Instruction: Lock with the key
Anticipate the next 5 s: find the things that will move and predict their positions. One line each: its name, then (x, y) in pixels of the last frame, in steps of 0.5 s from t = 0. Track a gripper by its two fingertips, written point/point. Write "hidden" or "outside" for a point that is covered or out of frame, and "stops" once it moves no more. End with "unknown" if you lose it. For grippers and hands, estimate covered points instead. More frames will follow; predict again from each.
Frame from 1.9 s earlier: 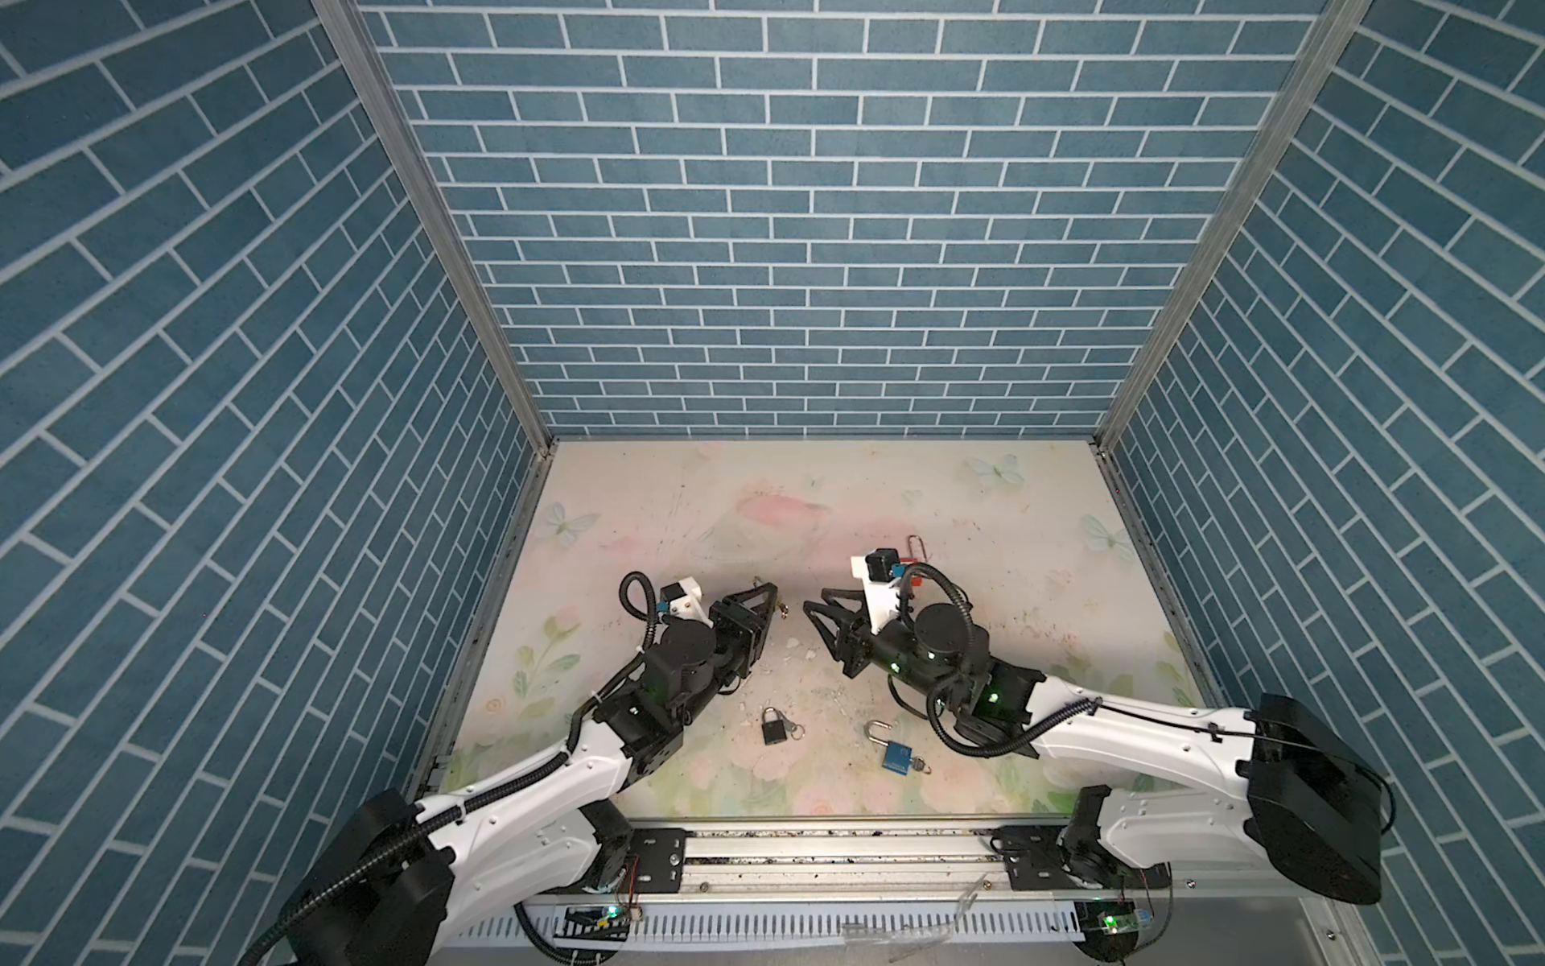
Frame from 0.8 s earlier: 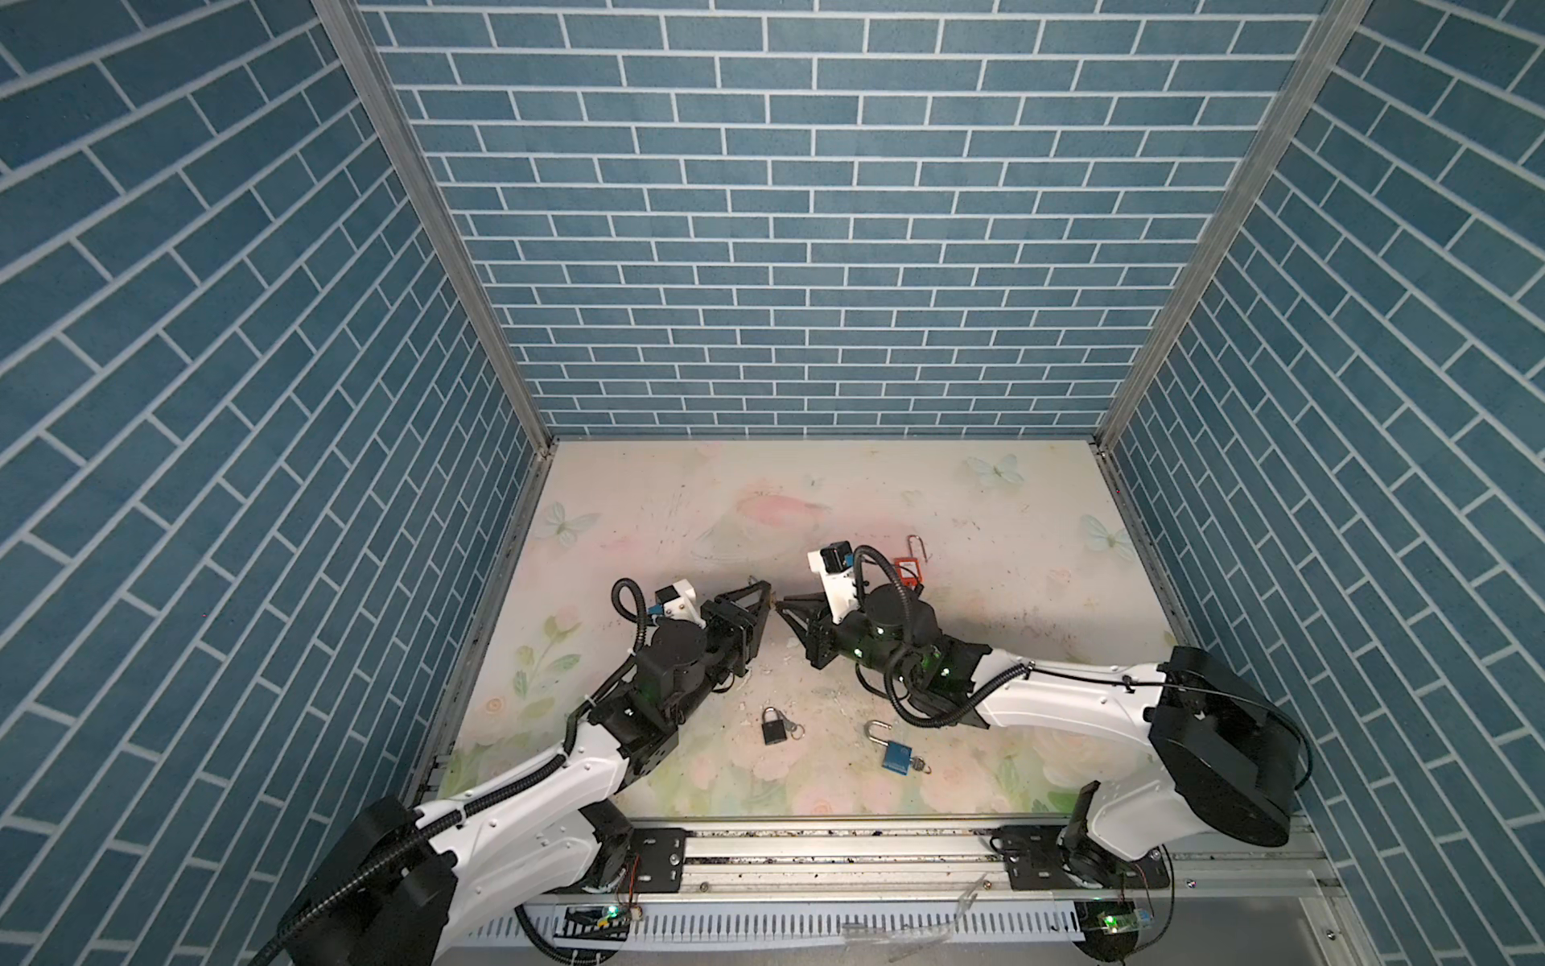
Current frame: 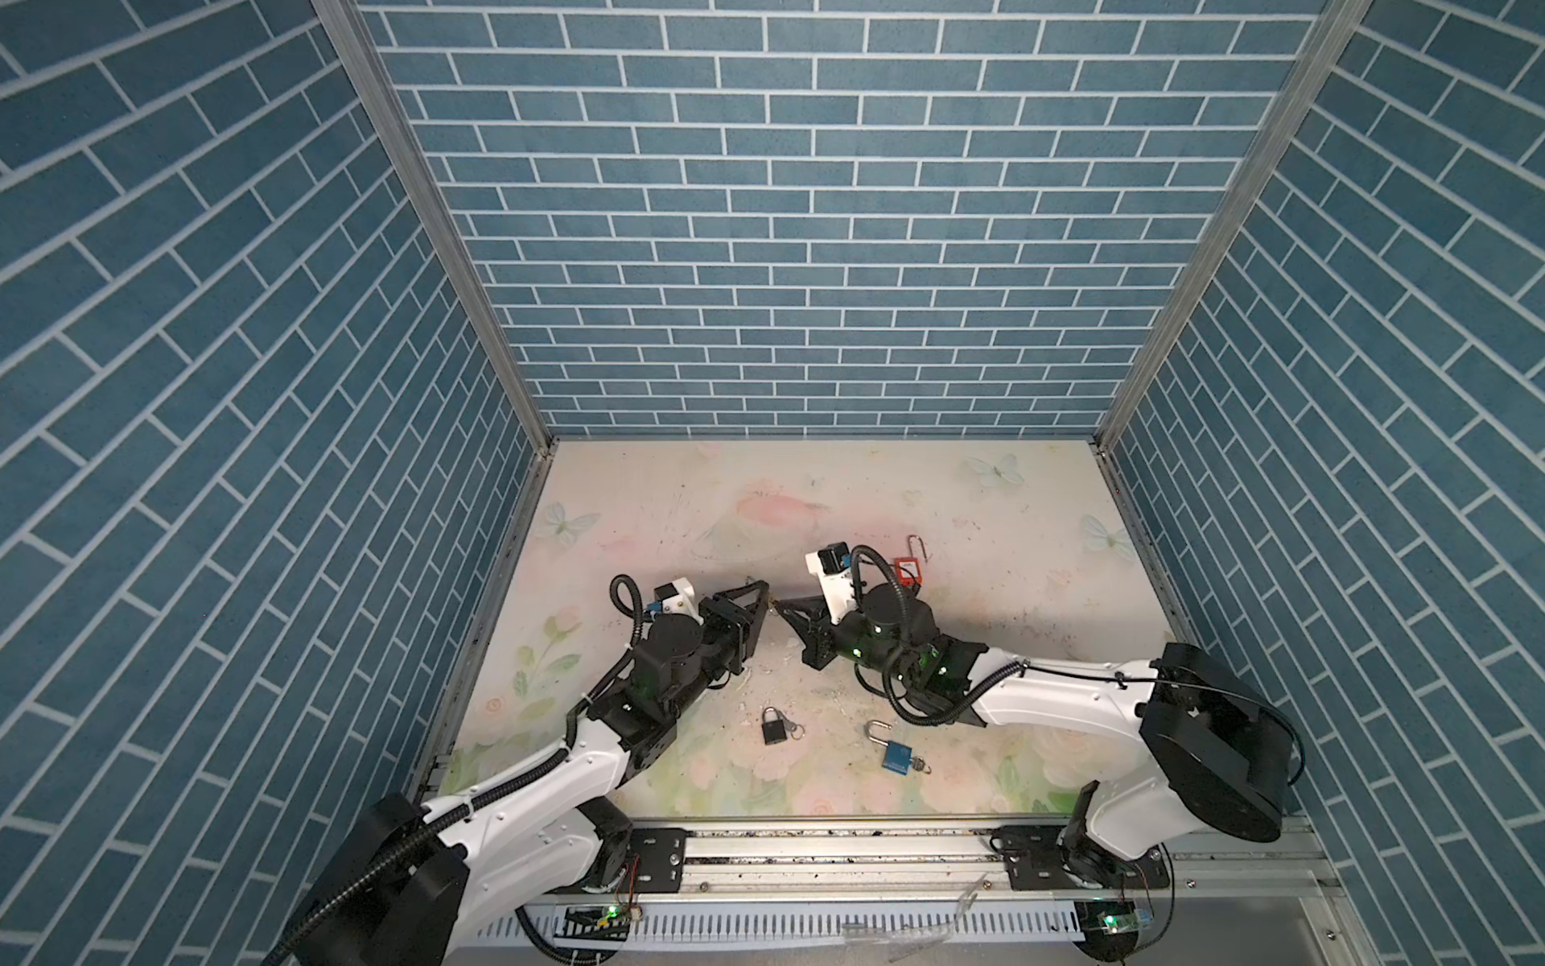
brass padlock: (760, 592) (722, 579) (754, 565) (770, 563) (770, 565) (770, 565) (768, 563) (768, 558) (746, 541) (765, 555) (768, 560)
small key: (775, 604) (739, 589) (767, 582) (782, 582) (782, 582) (782, 580) (782, 580) (782, 575) (760, 555) (780, 572) (780, 577)
robot's left gripper: (762, 600)/(763, 584) (722, 588)/(723, 571) (759, 555)/(769, 542) (768, 575)/(780, 563) (770, 574)/(782, 563) (770, 574)/(782, 563) (769, 573)/(781, 562) (764, 565)/(775, 552) (746, 551)/(755, 536) (764, 565)/(775, 551) (766, 570)/(777, 556)
robot's right gripper: (778, 607)/(778, 607) (798, 622)/(798, 621) (797, 603)/(804, 598) (780, 588)/(788, 583) (784, 588)/(792, 584) (779, 579)/(784, 576) (779, 580)/(779, 580) (781, 577)/(781, 576) (794, 599)/(795, 598) (790, 585)/(793, 584) (779, 576)/(788, 571)

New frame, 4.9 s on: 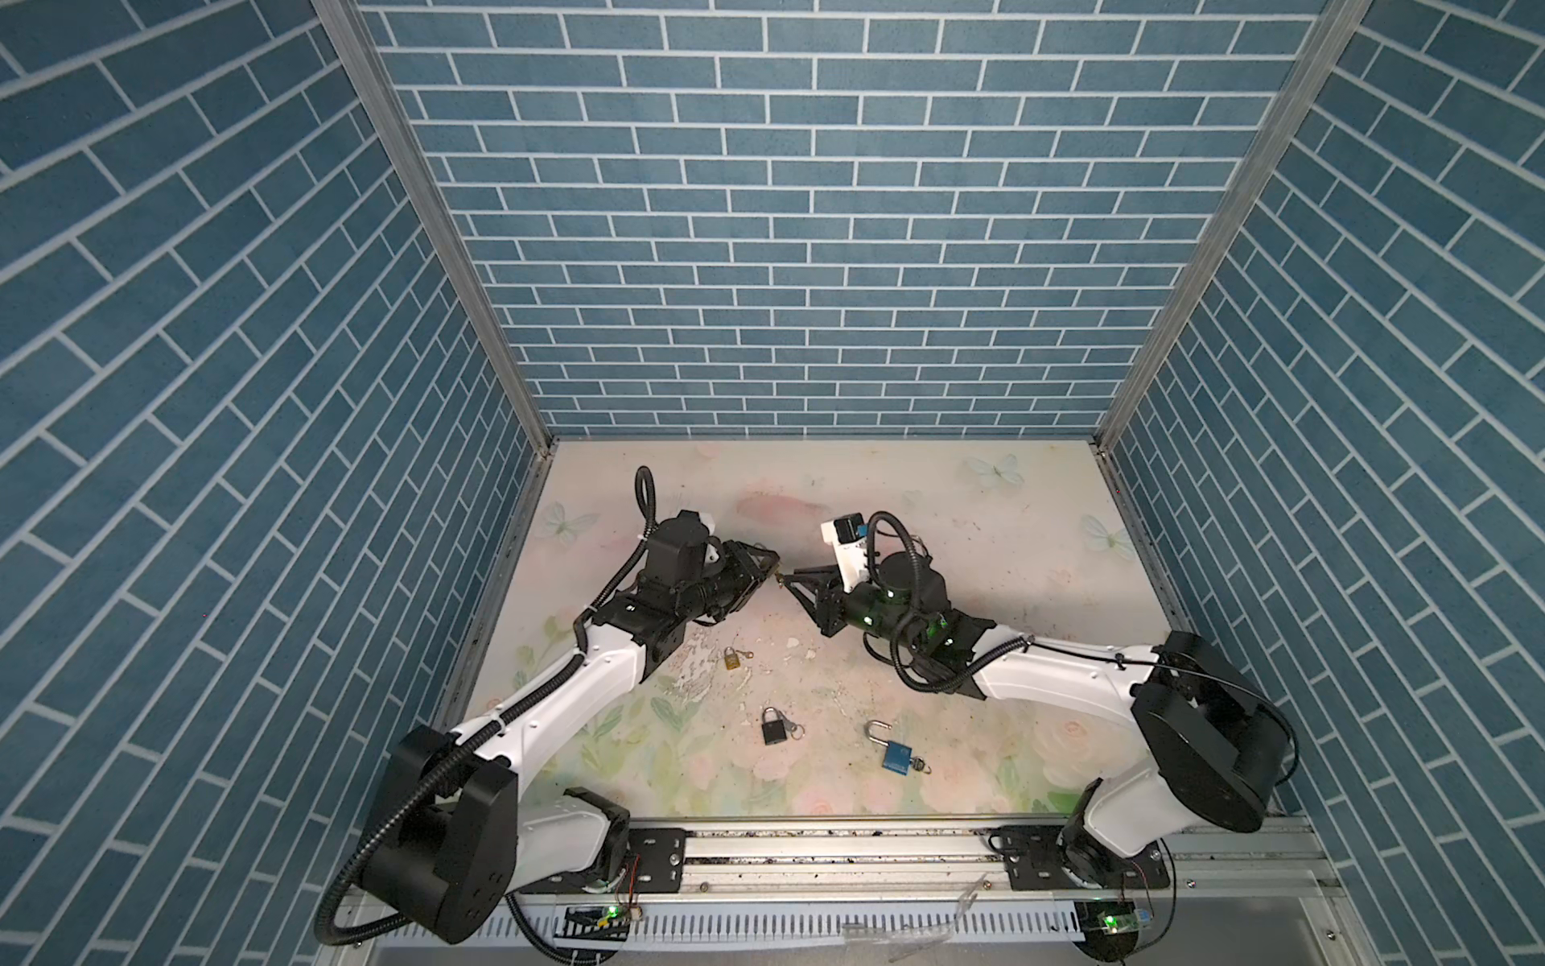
brass padlock: (768, 560) (768, 560) (768, 560) (768, 560) (768, 560) (738, 553) (748, 521) hidden hidden hidden hidden
small key: (780, 577) (782, 575) (782, 575) (782, 575) (782, 575) (791, 600) (826, 597) (844, 599) stops
robot's left gripper: (765, 570)/(776, 556) (767, 569)/(778, 555) (768, 569)/(779, 555) (767, 569)/(778, 555) (769, 571)/(779, 556) (747, 567)/(754, 549) (737, 525)/(750, 512) (774, 599)/(793, 595) (791, 599)/(810, 597) stops
robot's right gripper: (784, 580)/(793, 575) (778, 577)/(786, 572) (779, 578)/(788, 573) (781, 579)/(782, 578) (783, 581)/(783, 580) (797, 601)/(797, 601) (831, 604)/(832, 604) (849, 605)/(849, 605) (851, 610)/(852, 610) (854, 608)/(855, 608) (851, 597)/(852, 597)

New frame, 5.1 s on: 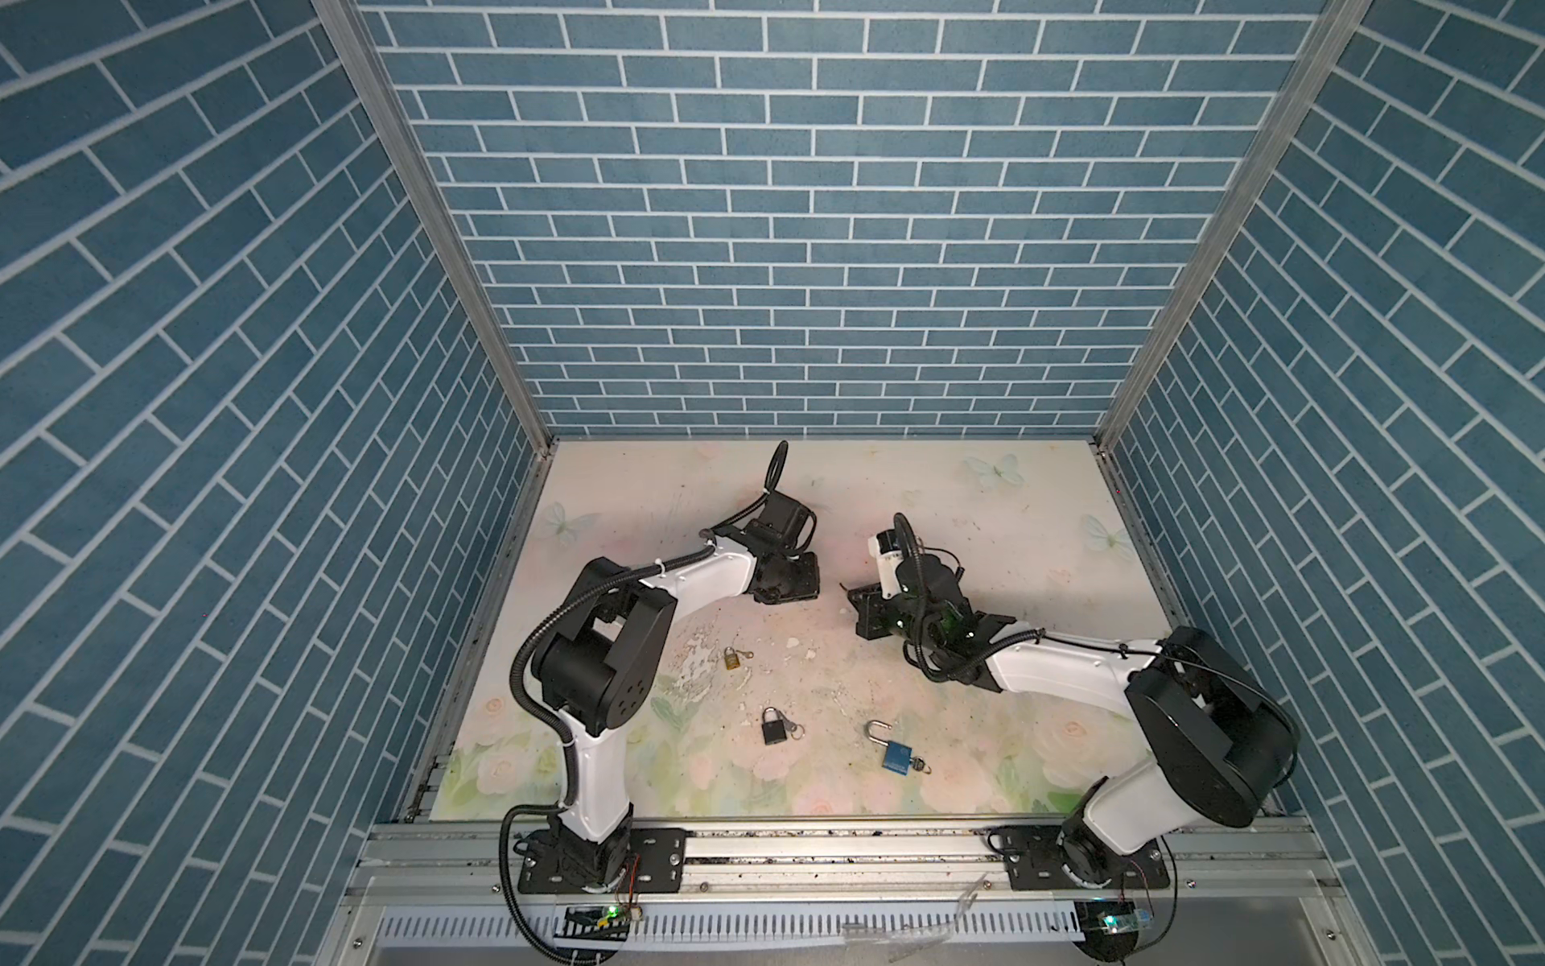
robot's left gripper: (798, 590)/(818, 587) (792, 590)/(818, 587) (697, 522)/(739, 514) (653, 547)/(704, 535) (670, 556)/(721, 549) (688, 558)/(738, 556) (772, 559)/(822, 571) (781, 577)/(831, 590) stops
robot's right gripper: (851, 594)/(851, 594) (850, 593)/(851, 593) (835, 583)/(836, 583) (820, 578)/(820, 578) (817, 585)/(825, 584) (827, 559)/(845, 556) (896, 543)/(928, 540) (897, 573)/(930, 571) (893, 575)/(925, 574) (895, 576)/(916, 575) (886, 571)/(905, 570)

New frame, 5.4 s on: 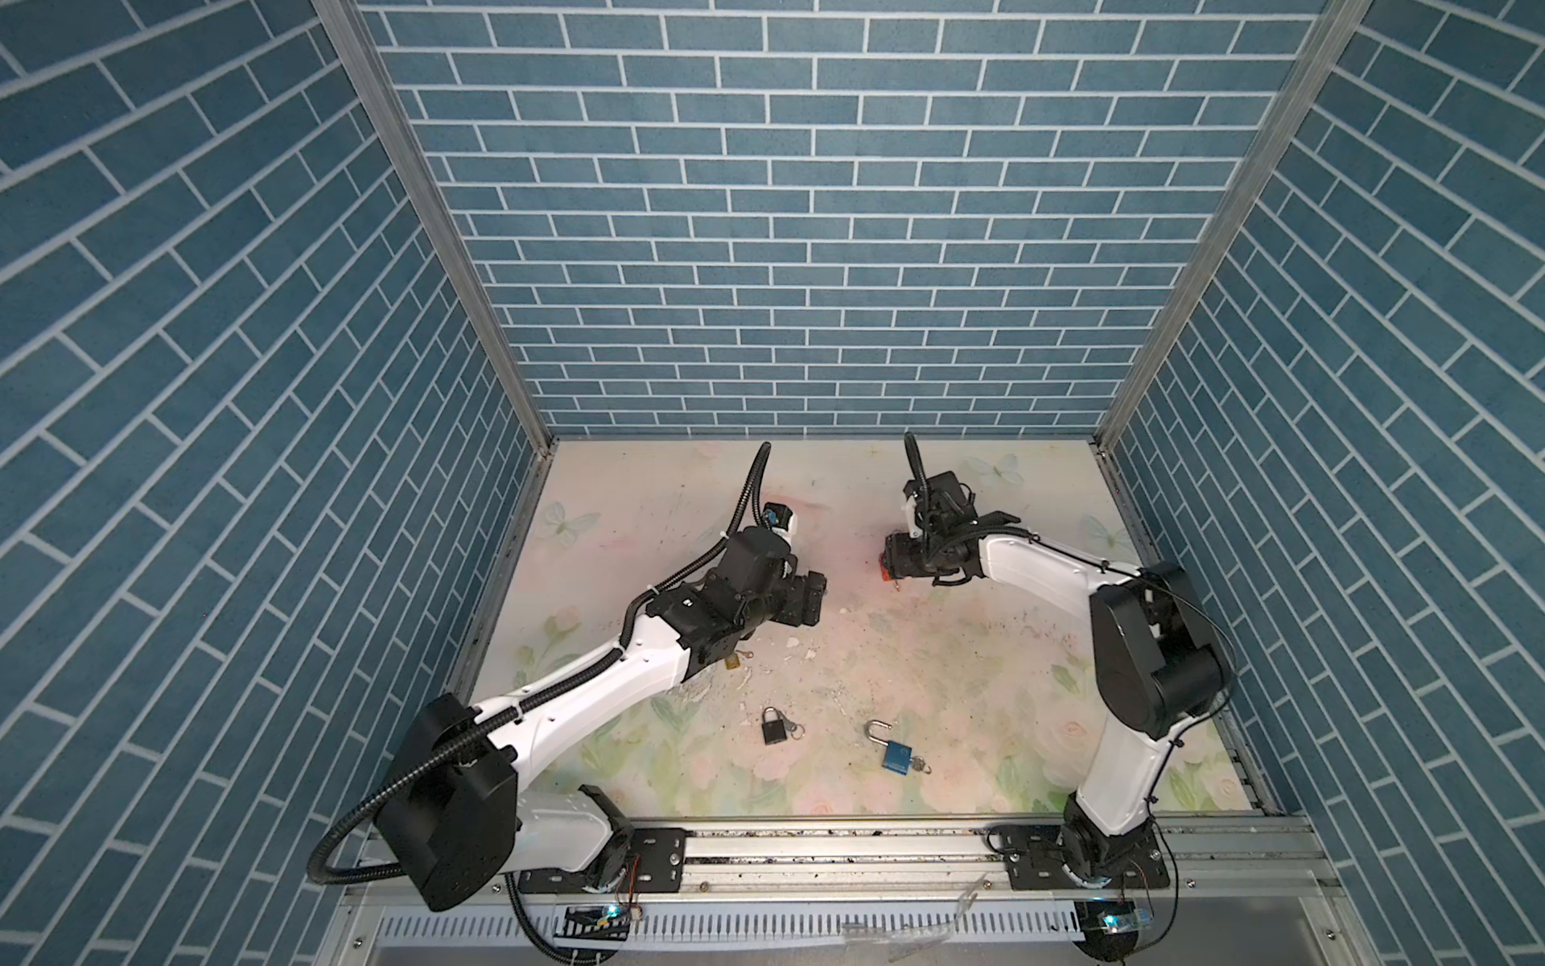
red padlock: (893, 563) (893, 561) (893, 560) (896, 560) hidden hidden hidden hidden hidden (879, 603) (879, 609)
robot's left gripper: (773, 572)/(824, 583) (759, 569)/(812, 575) (759, 572)/(811, 577) (830, 562)/(879, 569) (879, 566)/(925, 571) (873, 572)/(913, 575) (884, 576)/(909, 577) (879, 582)/(900, 584) (864, 565)/(884, 580) (843, 607)/(852, 635) (844, 605)/(849, 632)
robot's right gripper: (883, 561)/(914, 559) (897, 548)/(927, 546) (904, 561)/(933, 563) (957, 571)/(988, 582) (964, 607)/(997, 619) (968, 604)/(1001, 615) (970, 604)/(1002, 615) (973, 600)/(1003, 611) (982, 544)/(1010, 552) (952, 586)/(967, 598) (905, 611)/(916, 623)

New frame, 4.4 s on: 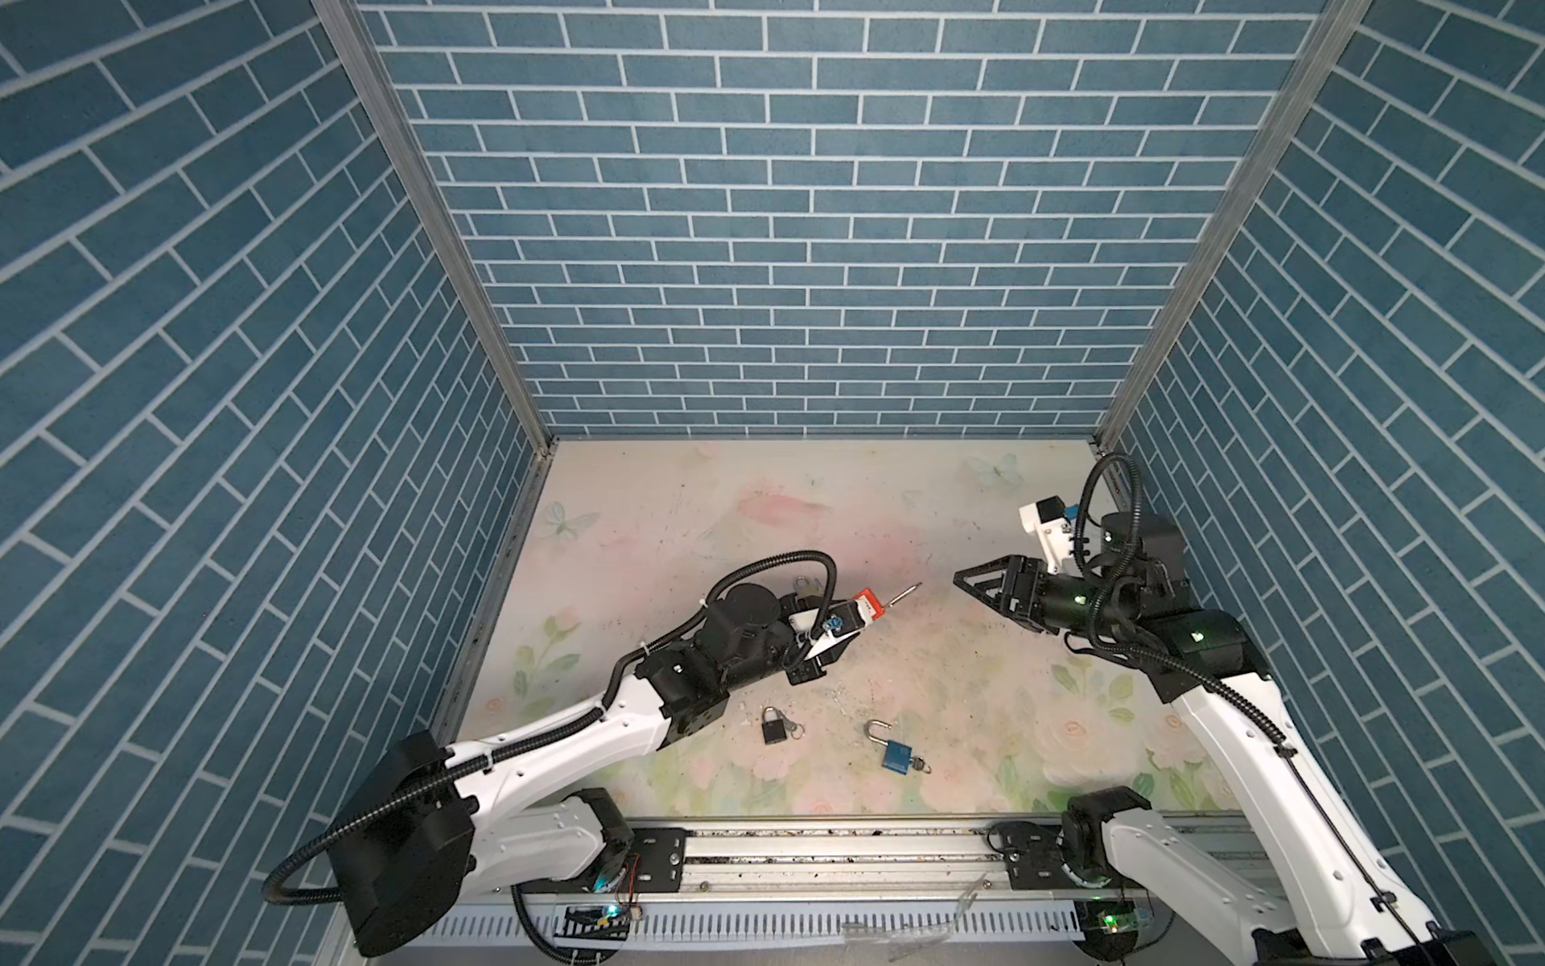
red padlock: (879, 601) (879, 607) (879, 613) (881, 623) (885, 630) (890, 629) (896, 628) (905, 599) (905, 592) (908, 580) (911, 574)
robot's left gripper: (846, 605)/(857, 632) (843, 605)/(849, 632) (846, 607)/(851, 634) (850, 617)/(854, 645) (856, 626)/(861, 654) (869, 623)/(874, 650) (869, 624)/(876, 651) (880, 600)/(890, 627) (881, 595)/(892, 621) (885, 587)/(898, 613) (893, 581)/(907, 606)
robot's right gripper: (957, 577)/(975, 588) (907, 613)/(919, 625) (902, 605)/(912, 614) (910, 606)/(913, 608) (910, 612)/(911, 613) (910, 615)/(910, 615) (909, 613)/(909, 613) (910, 591)/(920, 590) (913, 579)/(933, 574) (903, 591)/(917, 588) (901, 580)/(910, 577)

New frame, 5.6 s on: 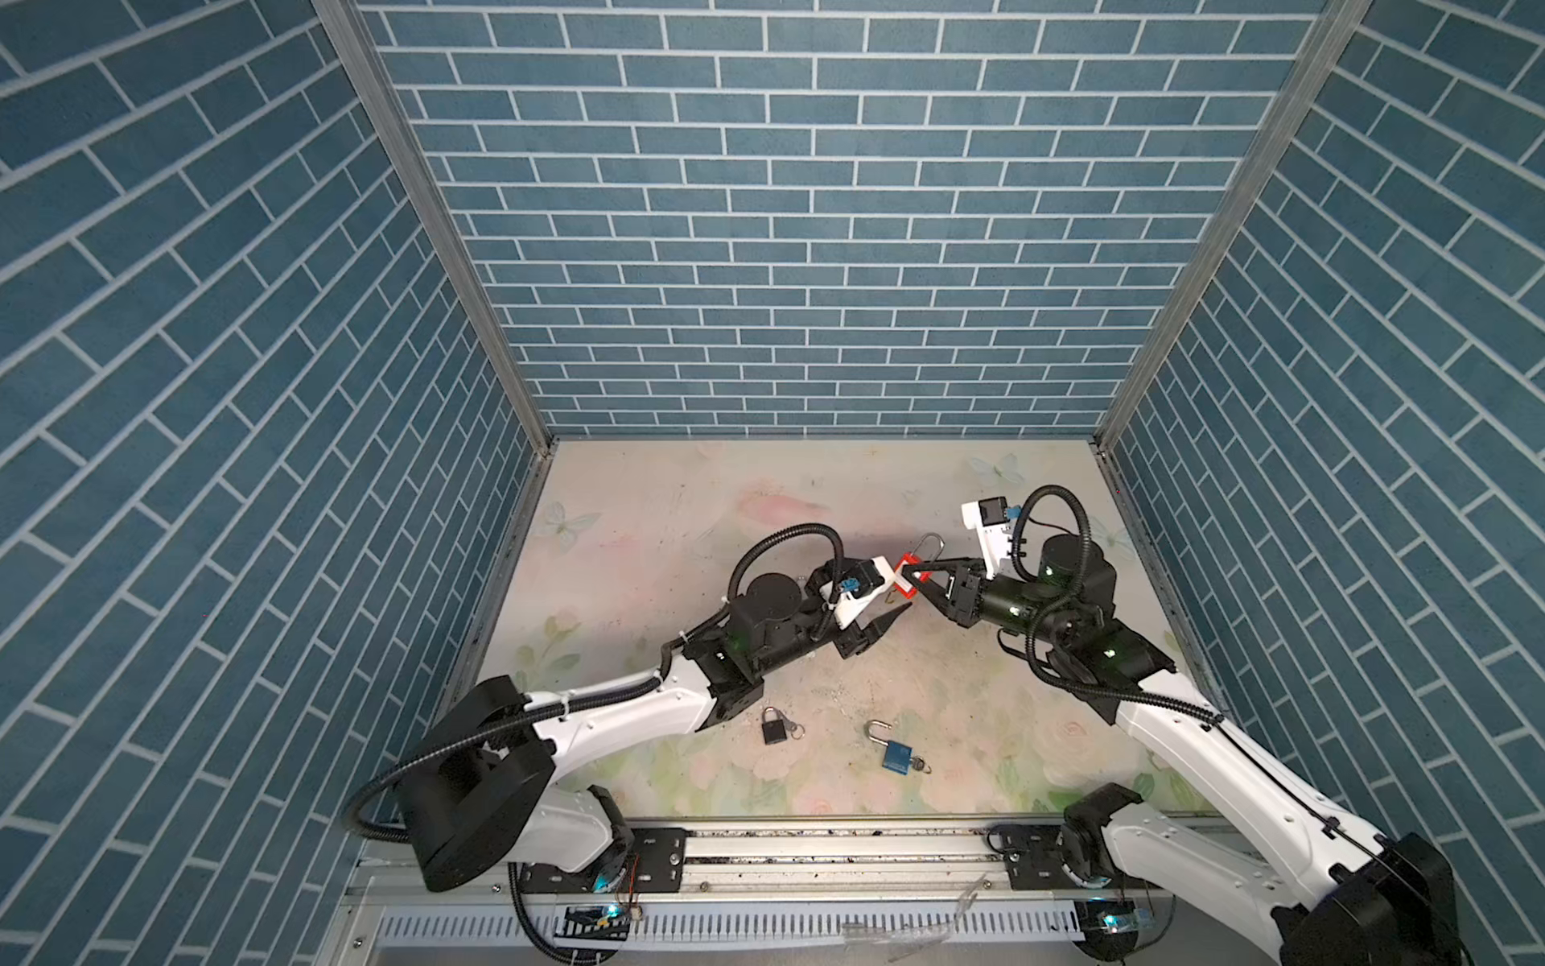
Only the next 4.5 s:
red padlock: (915, 568) (913, 543) (909, 544) (908, 548) (906, 552) (903, 561) (899, 562) (906, 560) (912, 564) (938, 534)
silver key: hidden (886, 565) (882, 571) (881, 574) (878, 578) (872, 581) (867, 576) (871, 568) (870, 567) (829, 519)
robot's left gripper: (885, 564)/(909, 604) (859, 566)/(886, 603) (872, 571)/(889, 591) (883, 561)/(893, 573) (889, 567)/(890, 569) (876, 578)/(877, 579) (870, 573)/(870, 574) (868, 568)/(868, 569) (861, 564)/(861, 564) (808, 517)/(809, 518)
robot's right gripper: (904, 570)/(910, 568) (905, 543)/(910, 540) (901, 546)/(905, 543) (901, 549)/(904, 546) (903, 546)/(906, 543) (898, 563)/(900, 559) (894, 563)/(895, 557) (903, 565)/(903, 560) (912, 564)/(913, 559) (939, 534)/(941, 531)

